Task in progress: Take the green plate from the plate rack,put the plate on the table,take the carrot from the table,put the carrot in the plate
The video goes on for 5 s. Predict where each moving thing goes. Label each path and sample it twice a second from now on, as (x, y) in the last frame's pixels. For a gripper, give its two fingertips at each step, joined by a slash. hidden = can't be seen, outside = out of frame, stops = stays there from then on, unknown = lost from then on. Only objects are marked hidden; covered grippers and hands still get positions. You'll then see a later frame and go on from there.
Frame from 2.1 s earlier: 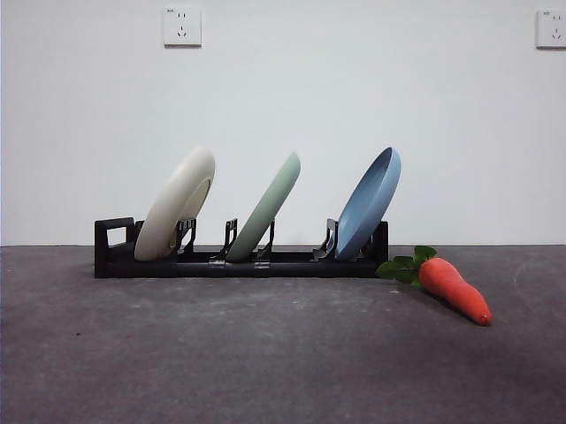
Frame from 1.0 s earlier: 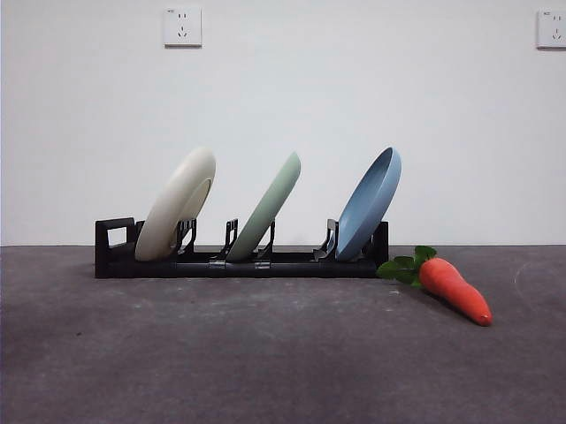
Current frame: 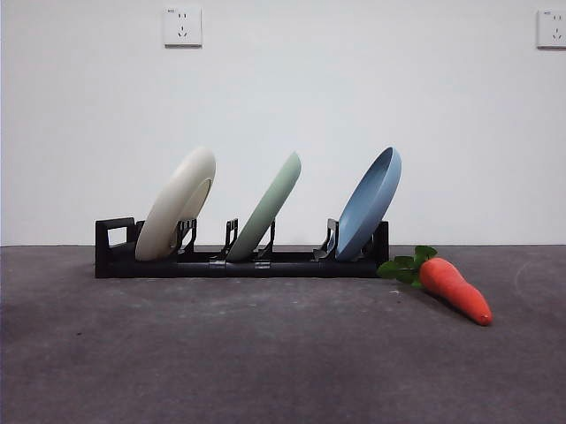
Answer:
green plate: (264, 208) (264, 208) (264, 208) (264, 208) (265, 206) (272, 155) (255, 137) (220, 162) (267, 305) (266, 310) (267, 310)
left gripper: outside outside (263, 121)/(319, 105) (269, 176)/(314, 172) (282, 183)/(297, 185) (289, 122)/(297, 126) (275, 107)/(283, 110) (248, 145)/(254, 149) (260, 297)/(264, 315) (245, 288)/(268, 329) outside

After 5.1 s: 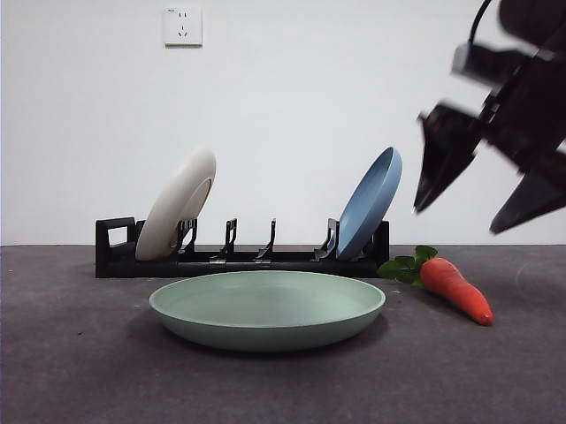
orange carrot with green leaves: (440, 284) (440, 283) (421, 258) (341, 203) (272, 285) (266, 290) stops
right gripper: (416, 212)/(492, 232) (408, 275)/(470, 283) (414, 267)/(441, 261) (337, 214)/(364, 208) (269, 299)/(298, 292) (285, 154)/(361, 186) (512, 83)/(541, 122) outside outside outside outside

